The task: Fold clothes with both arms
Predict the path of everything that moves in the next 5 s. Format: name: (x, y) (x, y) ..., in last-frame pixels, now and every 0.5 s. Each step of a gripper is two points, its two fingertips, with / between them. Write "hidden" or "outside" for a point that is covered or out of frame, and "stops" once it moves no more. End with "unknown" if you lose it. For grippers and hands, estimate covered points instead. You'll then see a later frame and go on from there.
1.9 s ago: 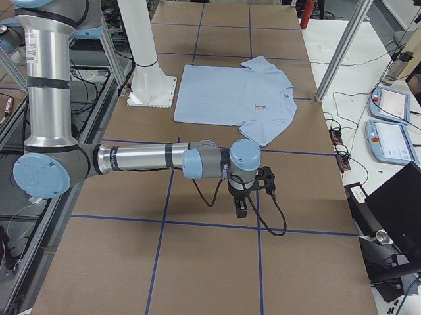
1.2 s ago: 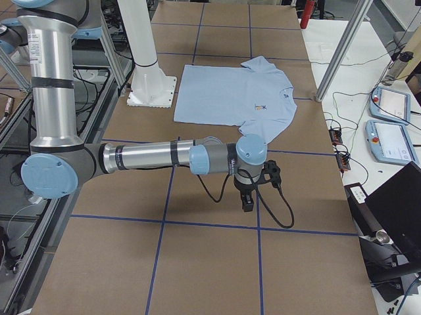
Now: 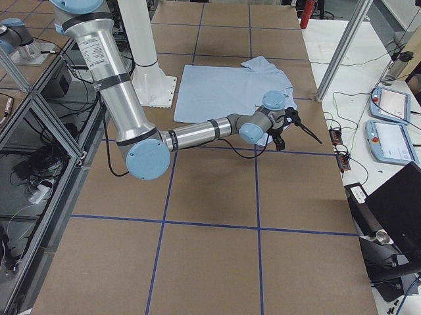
robot's left gripper: outside outside outside outside outside outside outside outside outside outside/(251, 3) (253, 19)/(253, 24)
robot's right gripper: (270, 134)/(278, 149) (264, 133)/(269, 147) (261, 137)/(266, 149) (262, 139)/(266, 147) (264, 142)/(264, 142) (265, 133)/(265, 133) (258, 119)/(258, 119) (269, 105)/(269, 105) (273, 103)/(274, 106) (269, 95)/(272, 105) (259, 94)/(260, 105)

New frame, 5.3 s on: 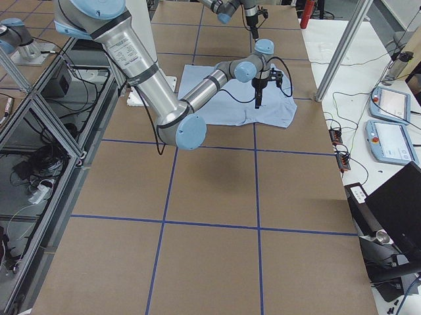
robot's left gripper: (254, 38)/(256, 43) (258, 50)/(261, 56) (258, 53)/(261, 59) (259, 55)/(261, 60) (260, 58)/(260, 59) (261, 58)/(261, 59) (258, 71)/(258, 71) (267, 84)/(267, 84) (268, 83)/(270, 85) (265, 76)/(270, 81) (257, 64)/(259, 70)
robot's right gripper: (256, 96)/(257, 108) (252, 99)/(253, 111) (252, 98)/(252, 111) (252, 98)/(252, 110) (252, 99)/(252, 111) (252, 100)/(252, 112) (250, 101)/(250, 113) (249, 101)/(249, 113) (249, 102)/(249, 114) (249, 102)/(248, 114) (246, 100)/(245, 113)

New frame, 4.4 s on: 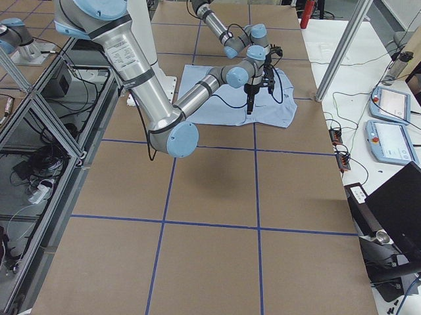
robot's left gripper: (267, 77)/(271, 83) (259, 67)/(262, 73) (245, 50)/(246, 56) (236, 40)/(236, 45) (235, 39)/(235, 45) (234, 39)/(234, 45) (234, 40)/(234, 45) (234, 40)/(234, 45) (231, 40)/(232, 45) (206, 52)/(209, 58) (187, 61)/(190, 68)
robot's right gripper: (249, 102)/(248, 114) (247, 101)/(247, 113) (230, 102)/(228, 115) (200, 105)/(197, 117) (184, 109)/(180, 121) (182, 113)/(178, 124) (182, 115)/(179, 123) (180, 120)/(180, 120) (181, 118)/(181, 118) stops

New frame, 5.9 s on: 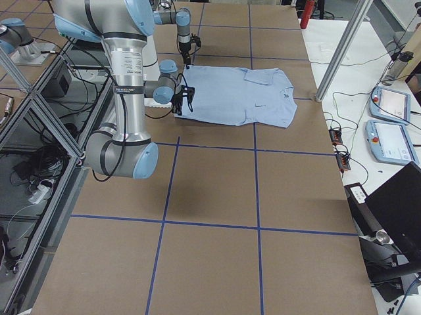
light blue t-shirt: (236, 96) (235, 96) (234, 95) (232, 95) (227, 96) (222, 96) (224, 97) (229, 97) (233, 97) (237, 97) (238, 97)
robot's left gripper: (185, 64)/(188, 70) (186, 67)/(187, 69) (186, 66)/(186, 66) (181, 57)/(181, 57) (168, 48)/(168, 48) (173, 46)/(173, 46) (188, 49)/(188, 50) (203, 50)/(203, 51) (225, 48)/(225, 48) (241, 55)/(241, 55) (246, 59)/(246, 59)
robot's right gripper: (180, 115)/(180, 115) (180, 115)/(180, 115) (180, 114)/(180, 114) (173, 108)/(173, 108) (159, 101)/(159, 101) (170, 101)/(170, 101) (194, 100)/(194, 100) (211, 98)/(211, 98) (232, 96)/(232, 96) (254, 104)/(254, 104) (262, 110)/(262, 110)

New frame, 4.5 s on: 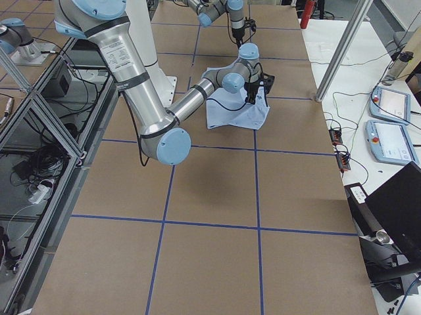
robot's left gripper: (241, 55)/(241, 55) (246, 59)/(246, 59) (248, 61)/(249, 61) (250, 61)/(251, 61) (251, 59)/(252, 62) (250, 55)/(253, 63) stops
robot's right gripper: (254, 104)/(254, 104) (262, 110)/(262, 111) (261, 110)/(261, 110) (259, 112)/(259, 112) (260, 112)/(258, 115) (259, 105)/(254, 116) (234, 107)/(229, 120) (219, 115)/(215, 127) (216, 119)/(212, 130) (215, 122)/(212, 130) (212, 127)/(212, 127)

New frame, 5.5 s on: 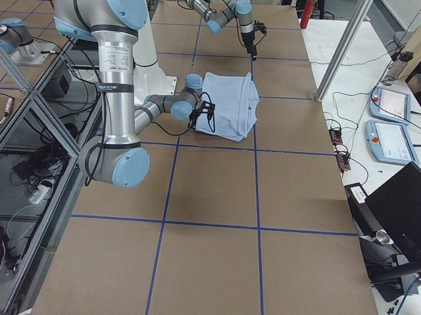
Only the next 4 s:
light blue t-shirt: (228, 106) (207, 112) (205, 112) (205, 112) (205, 112) (205, 112) (205, 112) (208, 110) (212, 106)
robot's left gripper: (249, 54)/(254, 61) (247, 56)/(252, 62) (241, 59)/(246, 65) (216, 70)/(222, 76) (202, 75)/(209, 81) (202, 75)/(208, 81) (204, 77)/(207, 80) (206, 78)/(206, 78) (223, 72)/(223, 72)
robot's right gripper: (196, 128)/(196, 128) (160, 123)/(160, 124) (163, 116)/(159, 124) (192, 100)/(185, 113) (202, 94)/(195, 108) (203, 94)/(196, 108) (203, 95)/(197, 109) stops

